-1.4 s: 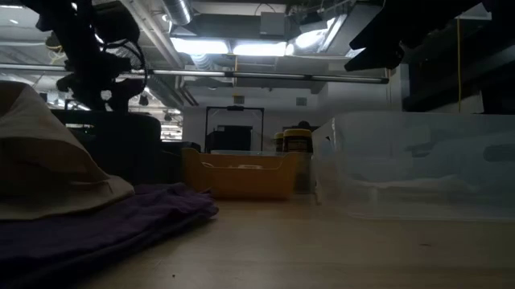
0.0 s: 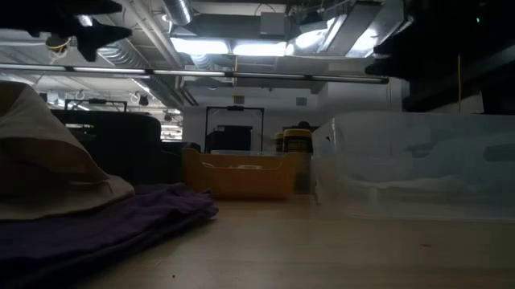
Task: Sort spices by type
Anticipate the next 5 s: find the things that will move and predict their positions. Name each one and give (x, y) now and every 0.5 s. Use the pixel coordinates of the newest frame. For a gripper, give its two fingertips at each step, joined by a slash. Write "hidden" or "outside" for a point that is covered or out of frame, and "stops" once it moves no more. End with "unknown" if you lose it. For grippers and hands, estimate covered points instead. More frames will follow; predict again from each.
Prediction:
robot's left gripper: (130, 33)/(122, 12) (146, 64)/(141, 50) (146, 89)/(145, 79) (146, 107)/(145, 99) stops
robot's right gripper: (372, 50)/(364, 71) (380, 78)/(373, 99) (385, 94)/(378, 113) (389, 123)/(384, 135) (391, 96)/(384, 107) (412, 87)/(395, 98) (415, 80)/(396, 91) stops

